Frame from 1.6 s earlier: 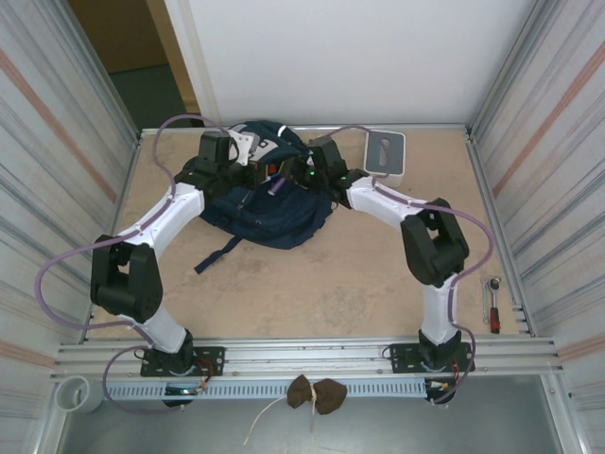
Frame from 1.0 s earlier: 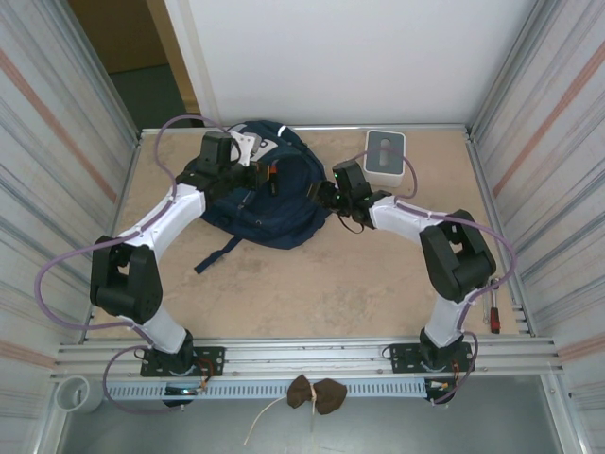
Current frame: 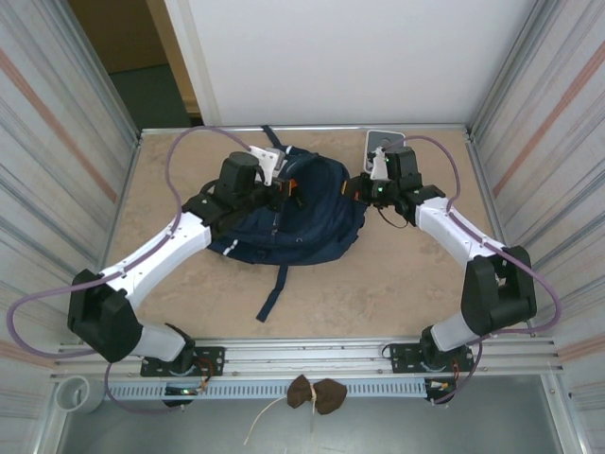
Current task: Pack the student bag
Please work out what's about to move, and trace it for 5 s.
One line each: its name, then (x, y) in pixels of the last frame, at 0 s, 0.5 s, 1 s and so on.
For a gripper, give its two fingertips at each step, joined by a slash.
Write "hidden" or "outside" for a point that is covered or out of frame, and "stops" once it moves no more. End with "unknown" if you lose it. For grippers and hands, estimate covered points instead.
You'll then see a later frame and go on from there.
left gripper: (296, 184)/(297, 189) (284, 191)/(287, 209) (271, 197)/(278, 229) (272, 205)/(274, 242) (282, 213)/(278, 249) (287, 221)/(283, 248) (290, 227)/(287, 241) (291, 229)/(290, 234) (290, 225)/(288, 228) stops
right gripper: (342, 185)/(342, 191) (346, 184)/(346, 189) (350, 183)/(350, 188) (352, 183)/(352, 187) (352, 183)/(352, 187) (352, 183)/(352, 188) (350, 182)/(351, 188) (349, 186)/(349, 193) (327, 212)/(328, 221) (298, 239)/(301, 249) (305, 234)/(308, 244)

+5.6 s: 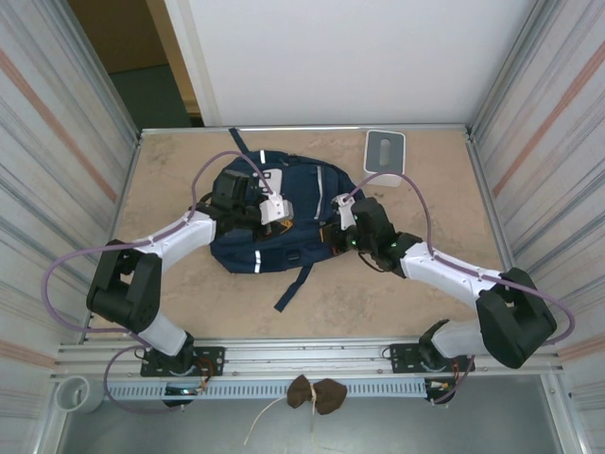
left gripper: (292, 222)/(290, 226) (295, 231)/(293, 236) (307, 231)/(306, 235) (308, 227)/(307, 231) (305, 223)/(304, 227) (303, 220)/(301, 223) (299, 221)/(297, 225) stops
right gripper: (321, 231)/(327, 245) (324, 231)/(329, 246) (323, 233)/(327, 246) (319, 234)/(323, 245) (314, 234)/(318, 243) (310, 236)/(313, 243) (307, 241)/(311, 247) (305, 246)/(309, 251) (301, 234)/(305, 238) (306, 230)/(309, 234) (316, 229)/(319, 234)

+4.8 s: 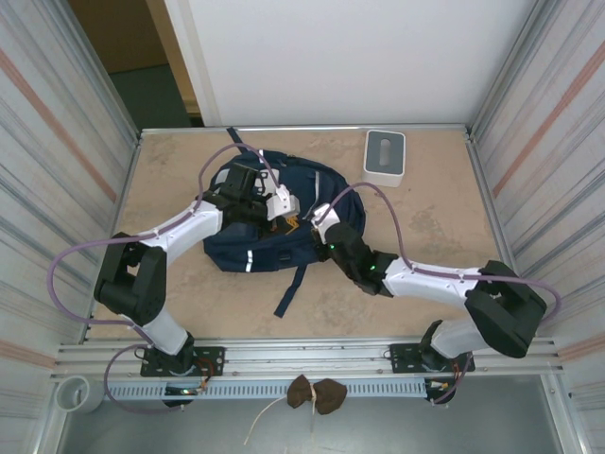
navy blue backpack: (283, 211) (282, 214) (281, 214) (280, 210) (279, 210) (274, 211) (267, 211) (268, 213) stops
left gripper: (298, 223)/(296, 227) (300, 226)/(298, 230) (299, 229)/(297, 233) (290, 230)/(288, 234) (304, 233)/(303, 238) (292, 237)/(291, 241) (286, 242)/(284, 247) (310, 244)/(307, 249) (305, 241)/(303, 246) (301, 239)/(299, 243) (290, 236)/(288, 241)
right gripper: (312, 231)/(315, 236) (323, 227)/(325, 233) (326, 228)/(328, 234) (329, 227)/(330, 233) (323, 229)/(324, 234) (322, 227)/(323, 233) (319, 224)/(320, 229) (320, 225)/(321, 231) (318, 226)/(319, 232) stops

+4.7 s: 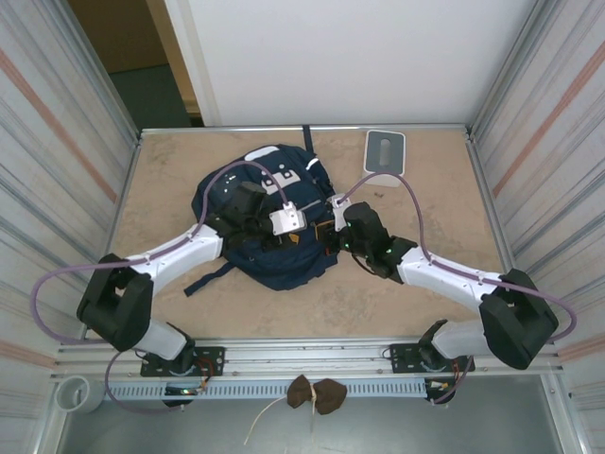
navy blue backpack: (268, 216) (268, 217) (268, 219) (266, 219) (265, 220) (265, 222) (269, 225) (272, 224) (279, 220) (286, 216) (294, 213)
left gripper: (299, 237)/(297, 242) (284, 236)/(282, 240) (274, 235)/(273, 238) (271, 234)/(270, 238) (277, 240)/(275, 244) (288, 246)/(287, 251) (288, 241)/(287, 246) (292, 240)/(290, 245) (308, 236)/(306, 239) (292, 214)/(302, 230) (260, 183)/(290, 220)
right gripper: (315, 227)/(317, 233) (313, 228)/(315, 234) (311, 231)/(313, 237) (311, 230)/(313, 236) (311, 230)/(313, 236) (308, 236)/(311, 242) (310, 236)/(312, 242) (329, 224)/(332, 233) (368, 212)/(385, 226) (384, 207)/(421, 219) (392, 206)/(451, 214)

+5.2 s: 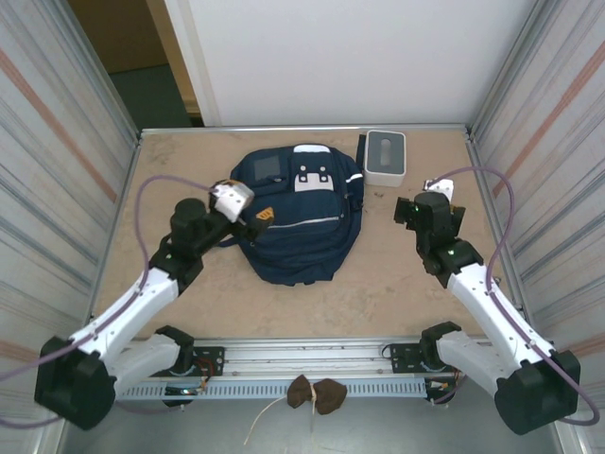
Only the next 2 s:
left gripper: (230, 182)/(272, 212) (166, 214)/(208, 218) (180, 218)/(219, 219) (184, 216)/(224, 219) (184, 216)/(224, 219)
right gripper: (399, 202)/(463, 210) (408, 226)/(463, 235) (405, 214)/(450, 225) stops

